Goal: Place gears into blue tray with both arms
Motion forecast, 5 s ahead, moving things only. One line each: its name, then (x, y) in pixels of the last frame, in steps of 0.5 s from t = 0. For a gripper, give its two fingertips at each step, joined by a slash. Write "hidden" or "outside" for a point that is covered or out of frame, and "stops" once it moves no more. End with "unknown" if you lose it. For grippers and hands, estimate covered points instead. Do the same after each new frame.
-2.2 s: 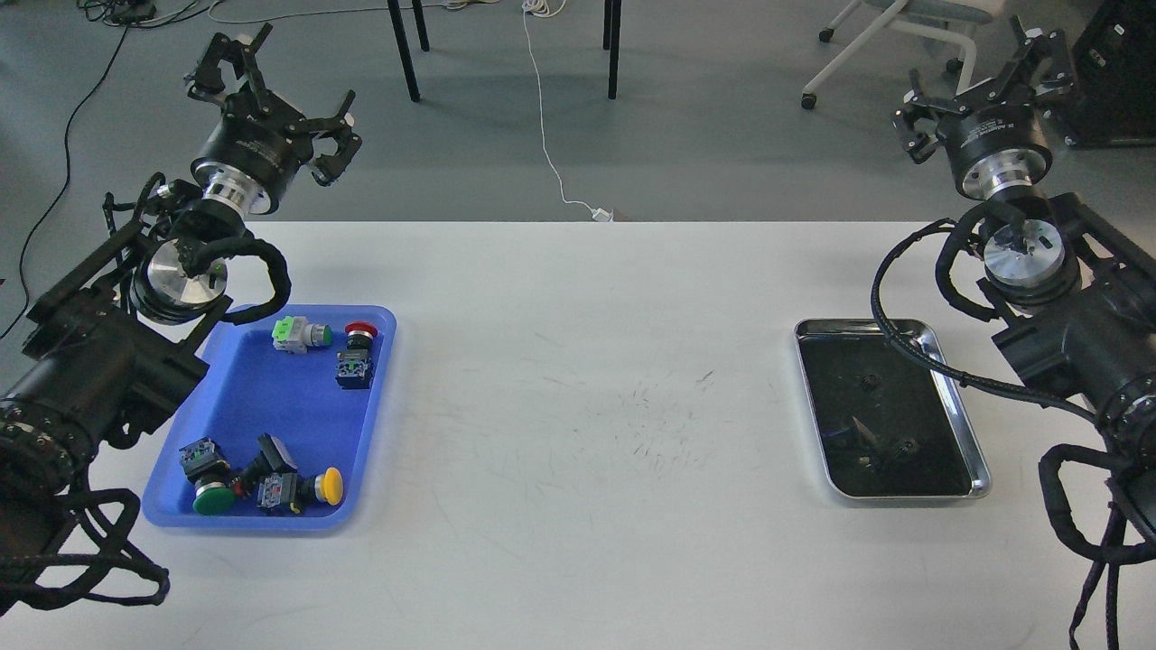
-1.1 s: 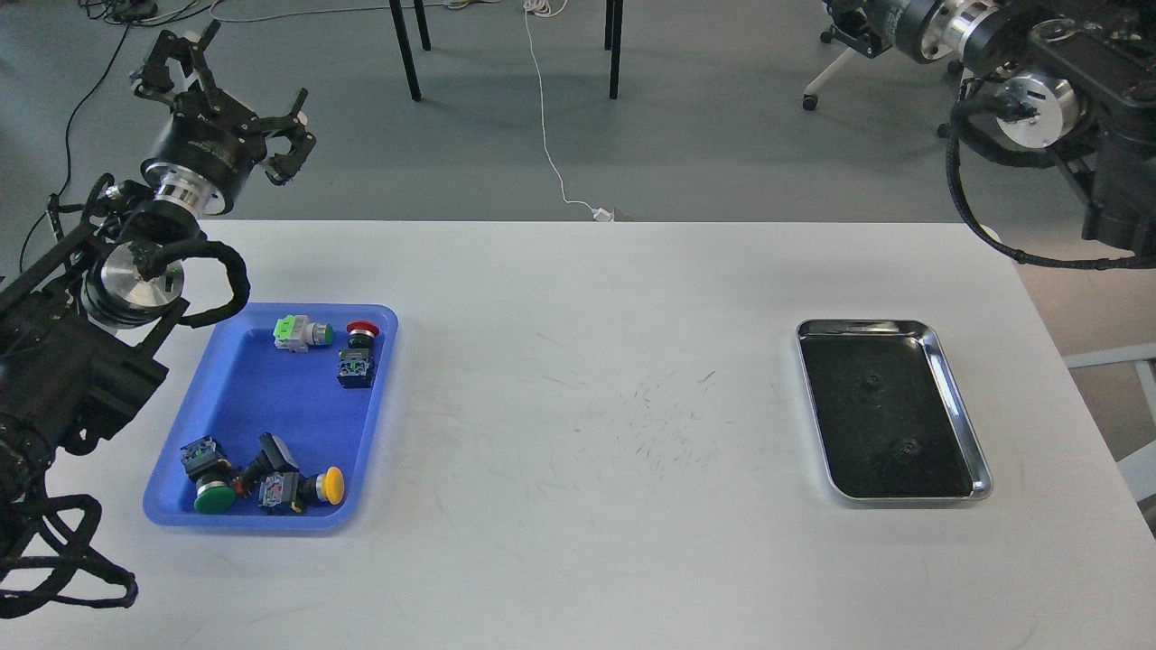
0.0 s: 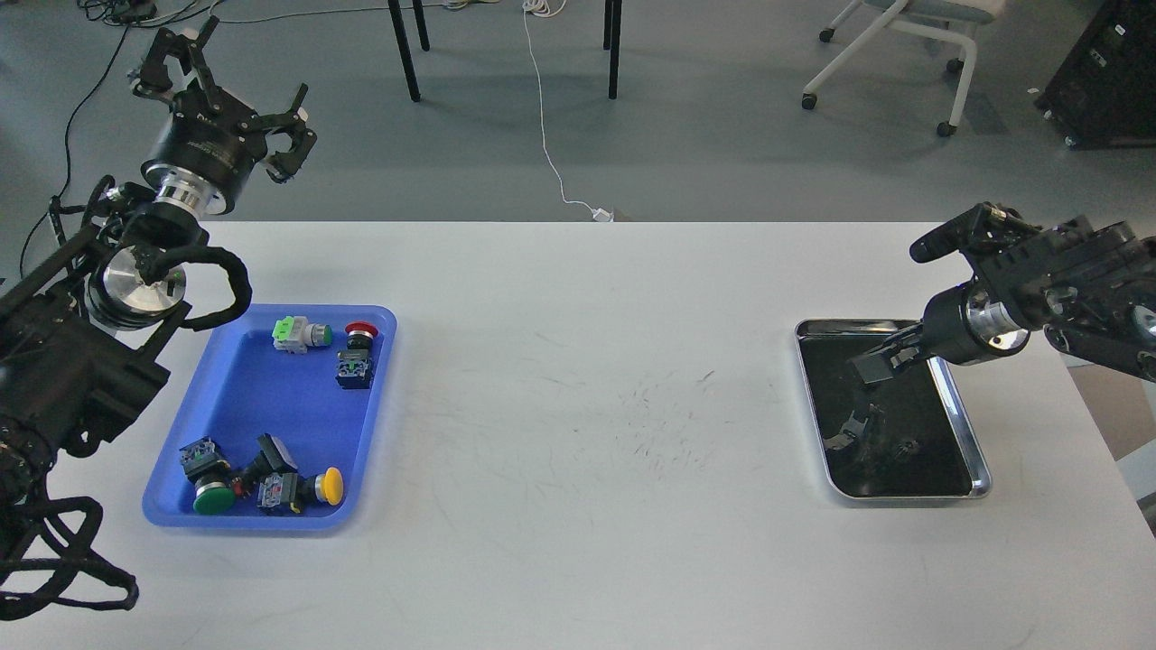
small black gear: (871, 381) (871, 381) (869, 381) (835, 374) (680, 363) (600, 435) (609, 442) stops
robot's left gripper: (213, 29)/(296, 87) (218, 30)/(301, 89) (215, 26)/(298, 85) (202, 19)/(287, 79) (187, 16)/(274, 76) (175, 15)/(262, 77) (164, 10)/(252, 73) outside/(272, 27) (476, 46)/(466, 111) (620, 324)/(573, 298) (624, 450)/(601, 403)
robot's right gripper: (857, 367)/(894, 345) (850, 386)/(877, 370) (858, 383)/(871, 374) (842, 369)/(851, 363) (672, 353)/(680, 346) (594, 437)/(604, 429) (590, 439)/(617, 416) (605, 130)/(653, 147) outside/(791, 70) (968, 142)/(896, 203) (985, 224)/(909, 275)

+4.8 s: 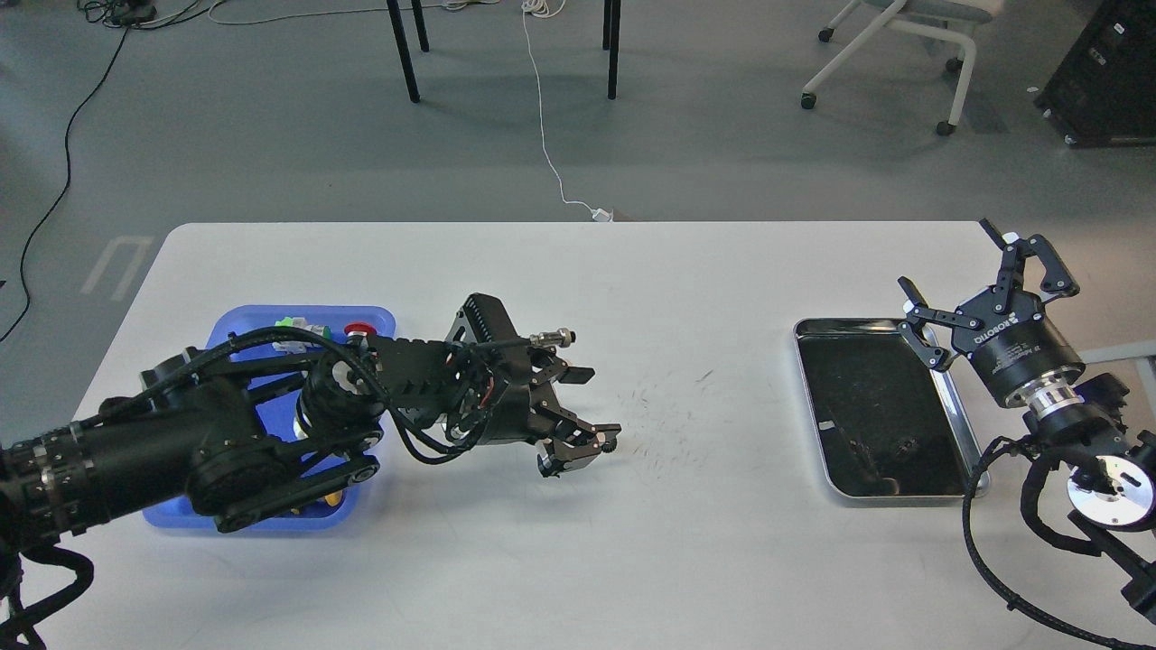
small black gear: (609, 442) (609, 442) (609, 442) (609, 442) (517, 416) (298, 367) (266, 400) stops
robot's left gripper: (616, 428)/(591, 380) (629, 450)/(611, 415) (620, 457)/(607, 433) (624, 446)/(620, 438) (564, 389)/(560, 382) (319, 353)/(311, 348) (286, 396)/(249, 378) (312, 257)/(263, 262) (268, 16)/(296, 94) (201, 2)/(280, 71) outside/(277, 68)
robot's right gripper: (982, 223)/(907, 275) (992, 218)/(914, 269) (996, 213)/(917, 264) (1003, 207)/(923, 258) (1015, 199)/(932, 249) (1006, 191)/(924, 242) (1009, 182)/(926, 235) (1069, 149)/(980, 208) (1091, 82)/(1035, 161) (860, 205)/(907, 224) (904, 414)/(941, 385)

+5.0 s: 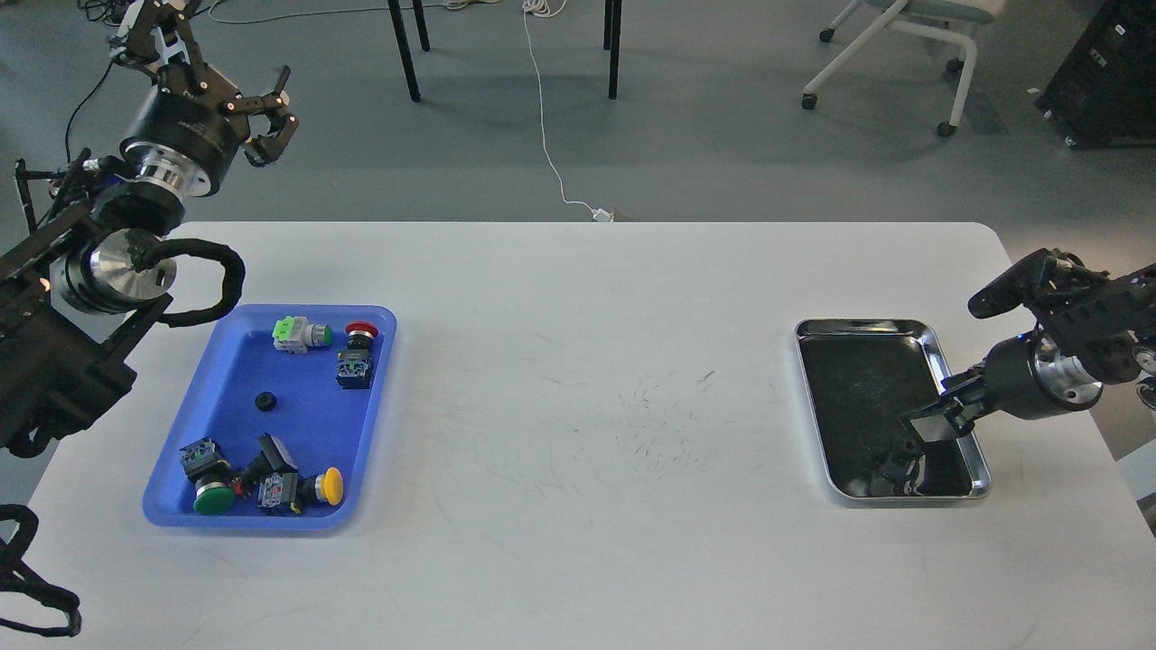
small black gear: (909, 444) (909, 444) (909, 444) (903, 448) (834, 366) (598, 422) (575, 440) stops
robot's left gripper: outside/(277, 68) outside/(277, 69) (182, 1)/(263, 70) (167, 0)/(249, 70) (164, 1)/(247, 71) outside/(234, 69) outside/(214, 64) outside/(256, 38) (511, 75)/(488, 119) (626, 388)/(589, 331) (603, 447)/(585, 405)
robot's right gripper: (905, 416)/(942, 388) (908, 448)/(939, 423) (891, 450)/(916, 429) (897, 451)/(904, 445) (830, 366)/(837, 360) (598, 413)/(604, 406) (556, 449)/(584, 418) (579, 192)/(621, 210) (865, 61)/(815, 131) (1064, 169)/(974, 217) (1060, 201)/(972, 246)

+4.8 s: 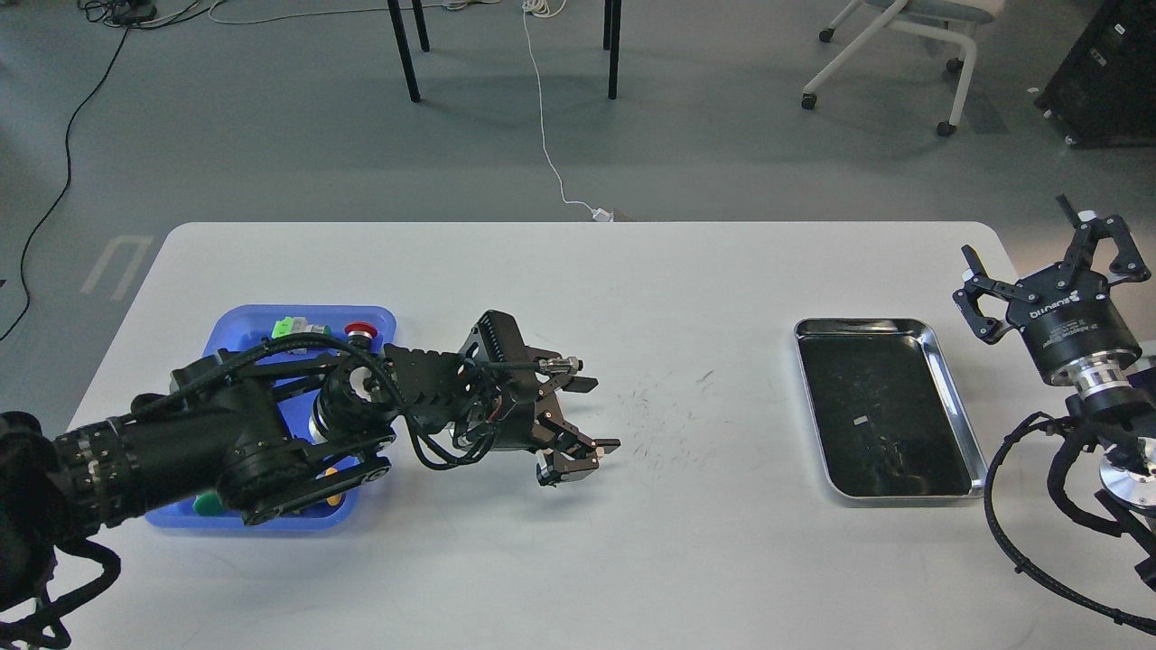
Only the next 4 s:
small black gear: (574, 441) (573, 436) (568, 422) (366, 372) (276, 368) (263, 373) stops
robot's left gripper: (616, 442)/(596, 395) (580, 445)/(568, 421) (578, 433)/(575, 427) (375, 353)/(370, 347) (271, 358)/(264, 353) (276, 373)/(243, 354) (259, 298)/(205, 290) (192, 41)/(209, 111) outside/(240, 54)
robot's right gripper: (1060, 199)/(972, 245) (1055, 203)/(967, 248) (1057, 203)/(969, 247) (1050, 205)/(963, 249) (1041, 198)/(955, 242) (1042, 198)/(956, 242) (1049, 185)/(959, 231) (1065, 47)/(965, 100) (1008, 42)/(917, 89)

